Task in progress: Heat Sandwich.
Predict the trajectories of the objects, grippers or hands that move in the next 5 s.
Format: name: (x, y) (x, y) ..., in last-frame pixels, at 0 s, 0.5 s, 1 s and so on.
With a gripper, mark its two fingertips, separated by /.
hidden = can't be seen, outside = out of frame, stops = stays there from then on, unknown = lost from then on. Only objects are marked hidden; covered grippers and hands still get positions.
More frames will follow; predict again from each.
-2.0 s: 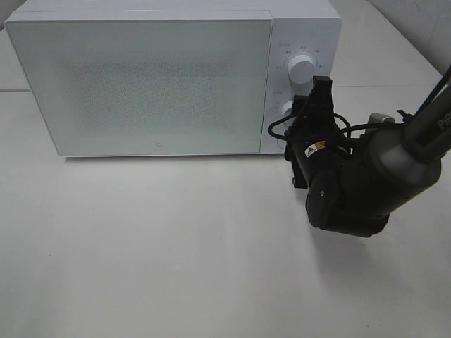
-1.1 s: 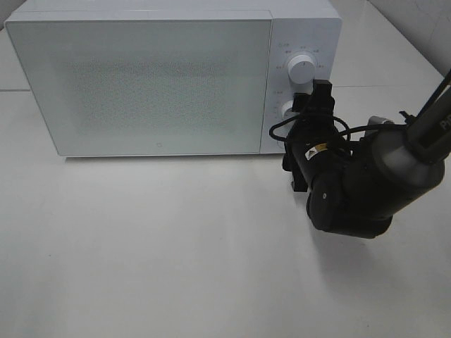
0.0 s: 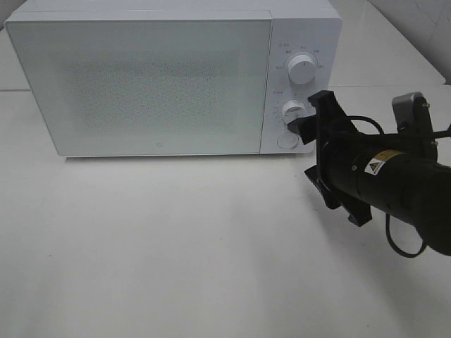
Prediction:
black robot gripper: (290, 126)/(307, 172) (310, 145)/(288, 169) (331, 184)/(320, 215) outside outside outside outside outside outside outside outside

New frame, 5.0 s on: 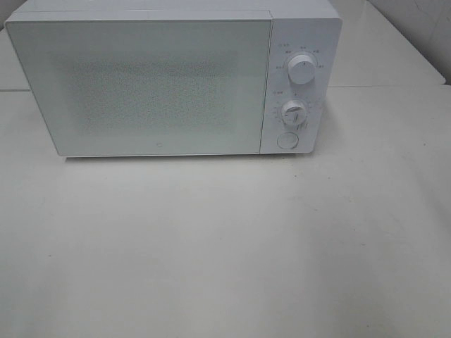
black robot gripper: outside (426, 89)/(420, 109) (371, 121)/(362, 151) (314, 156)/(300, 190) (297, 159)/(284, 192) (321, 134)/(307, 155) (322, 151)/(317, 164) (313, 151)/(310, 161) (301, 145)/(299, 154) (290, 139)/(289, 146) (288, 137)/(286, 144)

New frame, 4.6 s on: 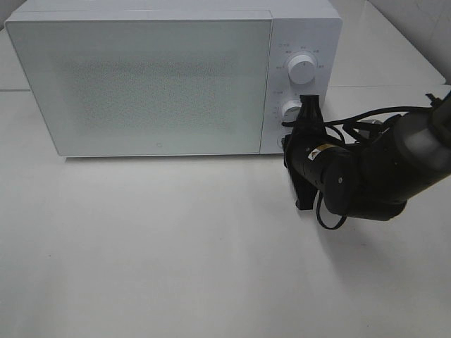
white microwave door: (147, 87) (147, 87) (147, 87) (146, 90) (146, 101) (111, 138) (68, 167) (60, 173) stops
black robot gripper: (288, 137)/(287, 144) (288, 137)/(286, 144) (287, 137)/(286, 144) (287, 137)/(285, 144) (286, 136)/(285, 143) (286, 136)/(285, 143) (286, 136)/(285, 143) (286, 134)/(284, 142) (269, 131)/(276, 148) (247, 129)/(267, 155) (226, 126)/(258, 162)

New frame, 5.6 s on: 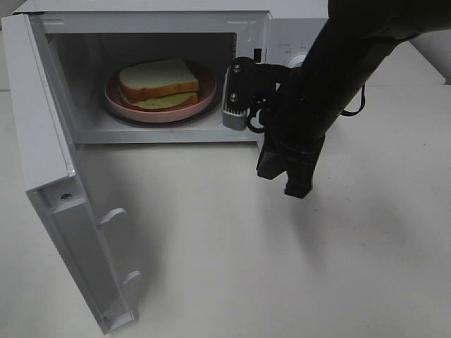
pink plate with sandwich: (161, 92) (161, 92) (161, 92) (161, 92) (161, 92) (161, 92) (160, 91) (159, 89) (161, 87) (166, 85) (171, 84)
black robot gripper: (264, 173)/(296, 193) (278, 171)/(331, 187) (261, 178)/(296, 177) (231, 158)/(260, 157) (208, 138)/(228, 142) (196, 120)/(206, 134) (186, 107)/(190, 127) (179, 104)/(182, 123) (176, 105)/(178, 121) (180, 103)/(181, 117) (183, 102)/(185, 114)

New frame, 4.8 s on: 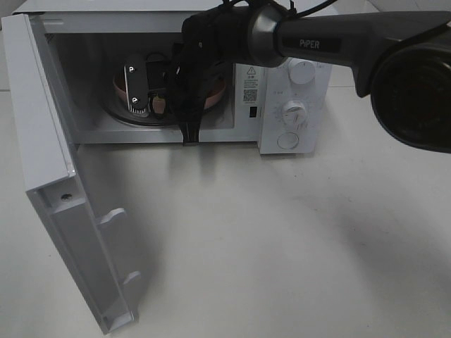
pink plate with sandwich: (170, 84) (171, 85) (170, 88) (167, 94) (175, 101) (201, 108) (229, 123) (266, 141) (321, 137) (379, 124) (426, 121)
black robot gripper: (182, 102)/(183, 114) (185, 103)/(187, 115) (189, 103)/(190, 116) (194, 109)/(195, 122) (211, 117)/(212, 130) (246, 125)/(244, 140) (282, 144)/(278, 160) (311, 179)/(315, 196) (354, 184)/(362, 204) (411, 169)/(416, 189) (444, 162)/(445, 181)

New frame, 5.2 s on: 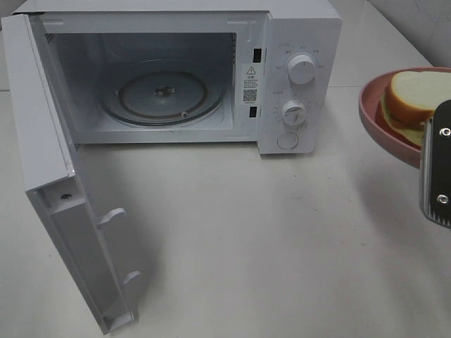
pink plate with sandwich: (444, 121) (450, 130) hidden hidden hidden hidden hidden hidden (450, 236) (450, 240) (450, 243)
black robot gripper: (450, 161)/(450, 179) outside outside outside (450, 204)/(450, 218) (446, 204)/(444, 218) (445, 212)/(440, 227) (444, 222)/(436, 237) (443, 232)/(432, 247) (439, 227)/(419, 244) (435, 223)/(410, 241)

